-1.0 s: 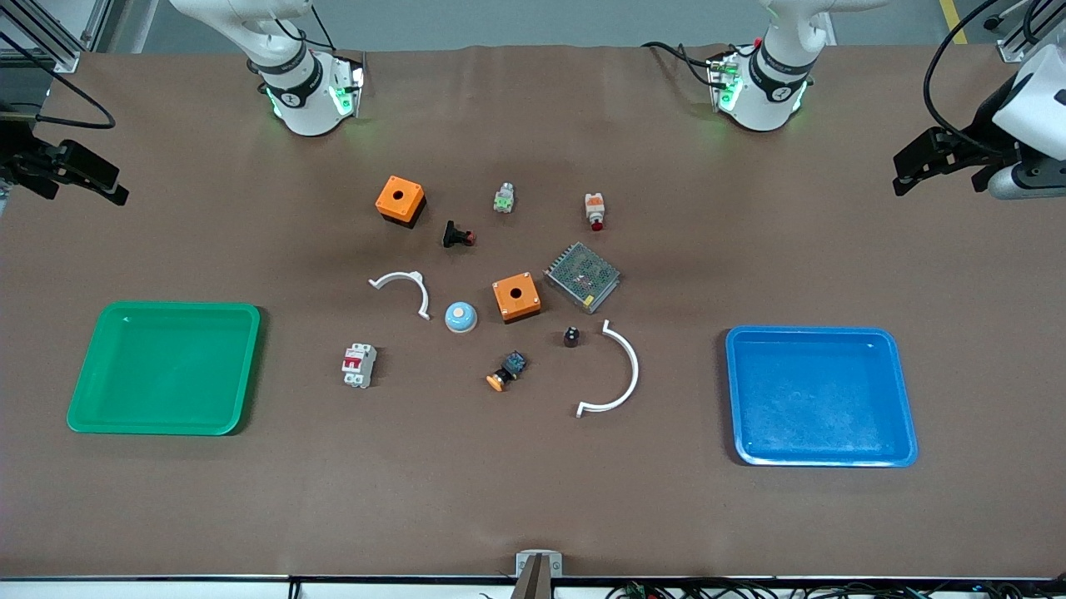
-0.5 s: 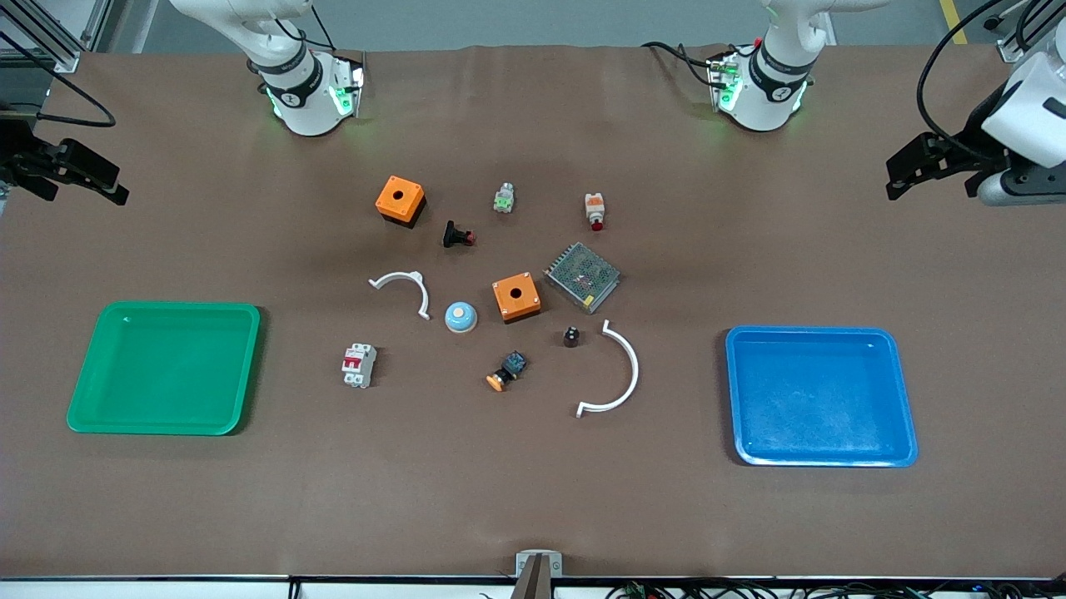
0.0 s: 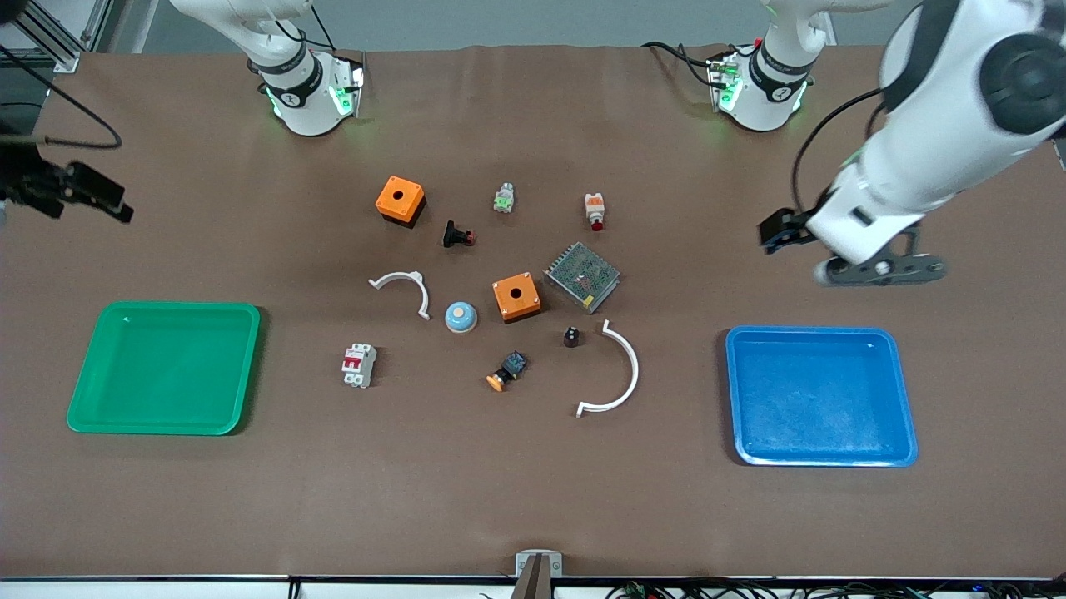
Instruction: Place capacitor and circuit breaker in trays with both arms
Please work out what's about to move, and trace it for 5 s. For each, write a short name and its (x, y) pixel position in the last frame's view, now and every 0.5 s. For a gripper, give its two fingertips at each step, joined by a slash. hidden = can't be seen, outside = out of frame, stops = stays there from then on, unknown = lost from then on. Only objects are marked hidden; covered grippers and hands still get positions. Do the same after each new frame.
white circuit breaker with red switches: (358, 364) (358, 364) (358, 364) (358, 364) (358, 364) (358, 364) (318, 366) (264, 369) (209, 372) (171, 370) (164, 368)
robot's left gripper: (770, 248)/(833, 246) (650, 279)/(705, 269) (577, 313)/(622, 300) (554, 335)/(588, 326) (558, 341)/(584, 334) (561, 339)/(576, 335) (582, 363)/(599, 359) (702, 391)/(721, 386) (809, 394)/(828, 388) (820, 406)/(836, 400) (815, 411)/(833, 404)
robot's right gripper: (64, 214)/(128, 218) (119, 298)/(176, 300) (207, 326)/(259, 332) (309, 350)/(356, 355) (325, 361)/(370, 367) (332, 366)/(374, 371) (341, 365)/(374, 369) (337, 369)/(355, 372) (212, 375)/(231, 378) (162, 372)/(181, 374) (159, 370)/(177, 371)

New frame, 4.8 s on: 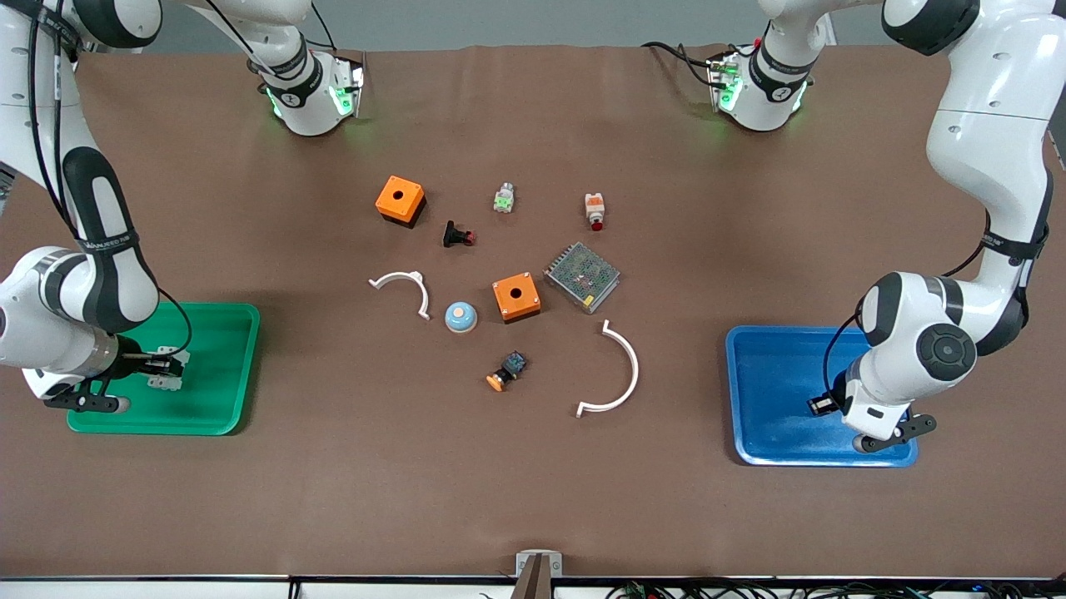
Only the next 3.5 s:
robot's left gripper: (817, 410)/(832, 404) (816, 415)/(855, 402) (885, 373)/(947, 364) (935, 275)/(1008, 268) (925, 221)/(1001, 217) (917, 196)/(991, 193) (901, 183)/(972, 179) (897, 188)/(968, 184)
robot's right gripper: (160, 369)/(178, 371) (157, 370)/(177, 371) (123, 377)/(168, 378) (103, 356)/(155, 358) (106, 307)/(164, 305) (99, 306)/(159, 304) (94, 291)/(154, 289) (66, 247)/(132, 245)

